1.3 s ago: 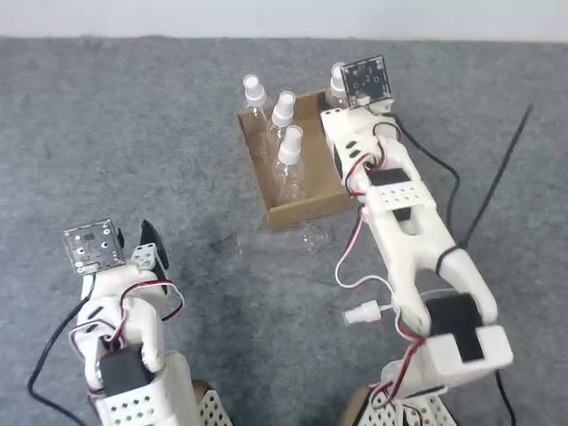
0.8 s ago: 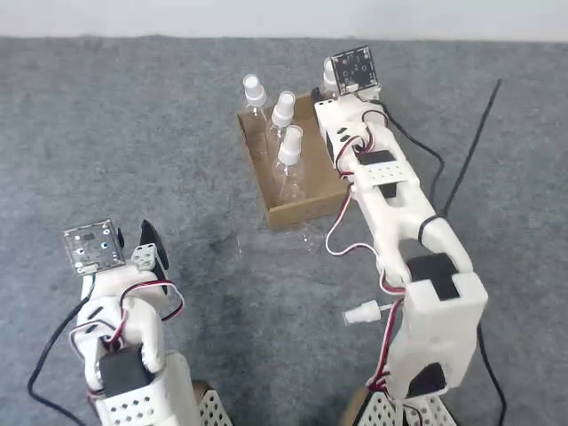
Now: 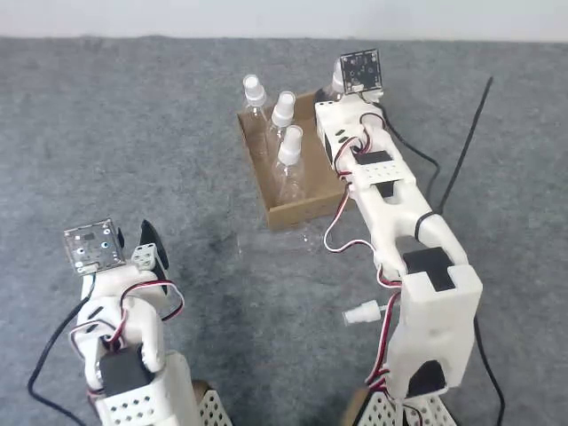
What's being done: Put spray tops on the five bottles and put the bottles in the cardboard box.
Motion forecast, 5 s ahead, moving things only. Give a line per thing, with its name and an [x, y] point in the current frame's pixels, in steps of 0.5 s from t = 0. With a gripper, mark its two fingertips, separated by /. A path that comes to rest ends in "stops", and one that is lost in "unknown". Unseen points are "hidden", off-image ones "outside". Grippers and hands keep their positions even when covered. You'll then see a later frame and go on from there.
clear bottle with white spray top: [336, 106] [340, 110] [343, 114] [347, 118] stops
right gripper: [319, 90]/[349, 91] [324, 97]/[353, 97] [328, 104]/[358, 103] [333, 112]/[362, 109] [335, 120]/[363, 117] [336, 128]/[365, 125] [339, 134]/[367, 130] [341, 139]/[370, 135] [338, 157]/[368, 153] [336, 172]/[368, 168] [316, 207]/[348, 201]

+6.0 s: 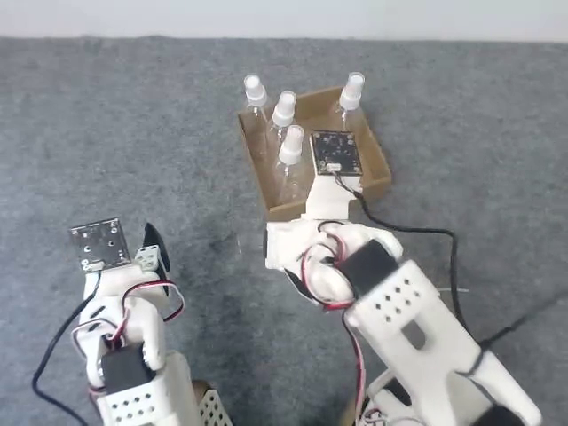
clear bottle without top: [284, 241] [284, 241] [284, 241] [287, 241] [294, 241] [305, 245] [311, 247] [311, 247] [312, 248] stops
right gripper: [293, 239]/[326, 240] [285, 241]/[315, 244] [278, 243]/[305, 249] [277, 240]/[303, 248] [283, 238]/[309, 246] [293, 240]/[319, 248] [300, 241]/[326, 249] [302, 240]/[326, 253] [302, 243]/[326, 255] [301, 246]/[325, 257] [301, 252]/[325, 256]

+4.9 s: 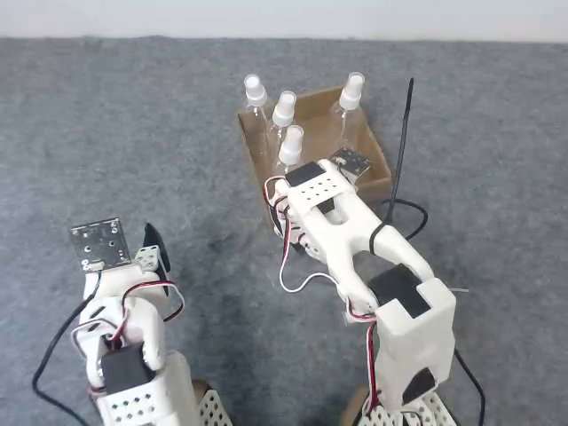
clear bottle without top: [314, 250] [316, 251] [319, 253] [329, 261] [343, 273] [372, 281] [421, 278] [444, 270] [442, 264] stops
right gripper: [301, 249]/[325, 258] [302, 259]/[327, 250] [303, 260]/[329, 250] [312, 260]/[339, 253] [324, 262]/[353, 258] [353, 261]/[382, 256] [398, 262]/[423, 249] [420, 268]/[441, 247] [418, 268]/[437, 245] stops

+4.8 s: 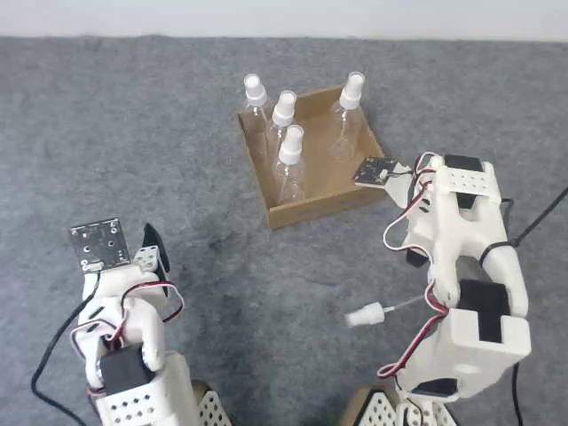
clear bottle without top: [440, 262] [438, 261] [436, 265] [431, 273] [426, 283] [424, 291] [428, 296] [428, 299] [428, 302] [421, 305] [379, 307]
white spray top with tube: [377, 312] [376, 311] [376, 310] [375, 310] [374, 310] [374, 311] [374, 311] [374, 309] [375, 307] [371, 306] [333, 308]
right gripper: [417, 267]/[436, 245] [413, 269]/[431, 246] [410, 274]/[429, 250] [407, 285]/[425, 260] [404, 298]/[421, 272] [408, 310]/[421, 281] [421, 321]/[427, 286] [424, 327]/[428, 290] [423, 331]/[427, 292] [416, 332]/[420, 294] [378, 333]/[380, 297]

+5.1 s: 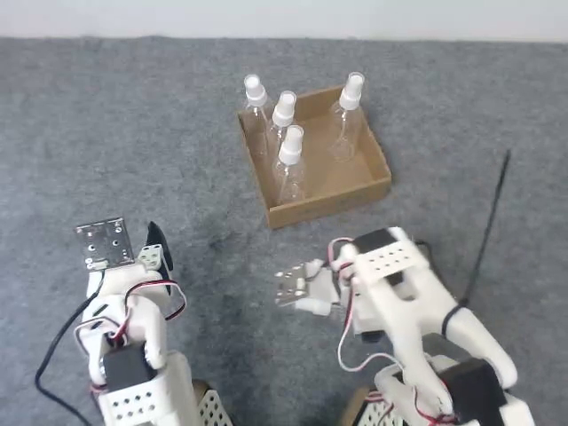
clear bottle without top: [369, 307] [343, 296] [343, 296] [342, 300] [333, 291] [323, 283] [337, 268] [365, 249] [394, 229] [399, 225] [399, 225]
white spray top with tube: [324, 308] [303, 302] [304, 298] [308, 284] hidden hidden hidden hidden [301, 262] stops
left gripper: [122, 228]/[151, 221] [122, 228]/[151, 221] [121, 228]/[148, 221] [114, 230]/[141, 222] [110, 229]/[138, 220] [107, 228]/[135, 219] [136, 233]/[163, 229] [187, 241]/[211, 246] [237, 250]/[258, 264] [272, 268]/[290, 291] [279, 265]/[296, 288]
right gripper: [369, 334]/[371, 297] [341, 313]/[344, 281] [340, 315]/[342, 283] [336, 322]/[333, 289] [321, 306]/[328, 276] [307, 290]/[322, 263] [320, 273]/[342, 252] [353, 256]/[379, 242] [385, 239]/[415, 233] [391, 235]/[422, 231] [391, 235]/[422, 231]

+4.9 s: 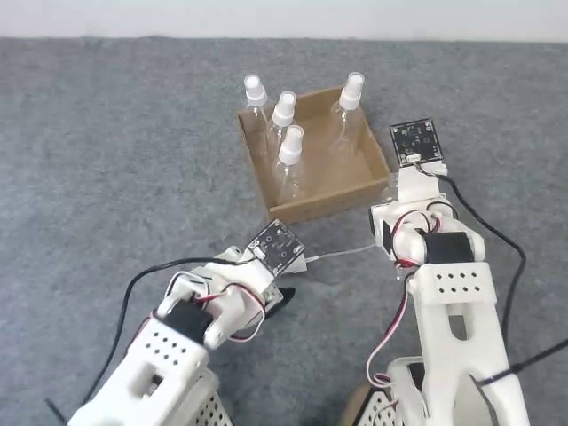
clear bottle without top: [399, 225] [399, 225] [400, 225] [403, 224] [406, 224] [408, 223] stops
white spray top with tube: [301, 262] [301, 262] [301, 259] [303, 250] [302, 258] [302, 261] [302, 261] [288, 258] [253, 248] [209, 239] [201, 237]
left gripper: [279, 265]/[296, 288] [280, 264]/[298, 288] [280, 257]/[296, 277] [274, 253]/[285, 271] [252, 260]/[264, 279] [259, 258]/[268, 279] [282, 253]/[286, 276] [274, 250]/[275, 267] [238, 241]/[242, 257] [193, 232]/[197, 249] [167, 221]/[173, 241]
right gripper: [391, 235]/[422, 231] [391, 235]/[422, 231] [392, 235]/[423, 231] [395, 234]/[426, 230] [398, 234]/[429, 229] [400, 233]/[431, 229] stops

